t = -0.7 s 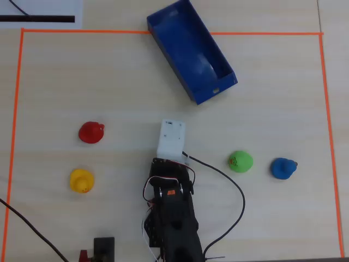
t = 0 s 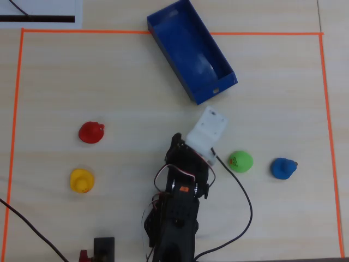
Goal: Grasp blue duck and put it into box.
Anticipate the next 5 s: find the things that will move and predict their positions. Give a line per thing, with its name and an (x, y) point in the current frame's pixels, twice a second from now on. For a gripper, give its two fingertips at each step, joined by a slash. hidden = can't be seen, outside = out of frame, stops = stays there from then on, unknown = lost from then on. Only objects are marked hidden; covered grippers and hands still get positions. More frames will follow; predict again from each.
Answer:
blue rubber duck: (284, 169) (284, 169) (284, 169) hidden (284, 169) hidden hidden (276, 120) (234, 66) (218, 62) (210, 73)
gripper: (190, 141)/(183, 136) (294, 135)/(287, 113) outside/(345, 150) (310, 172)/(299, 143) (299, 173)/(288, 146) (299, 178)/(288, 152) (294, 178)/(292, 173) (294, 132)/(292, 128) (238, 59)/(236, 56) (205, 59)/(196, 49) (200, 75)/(191, 66)

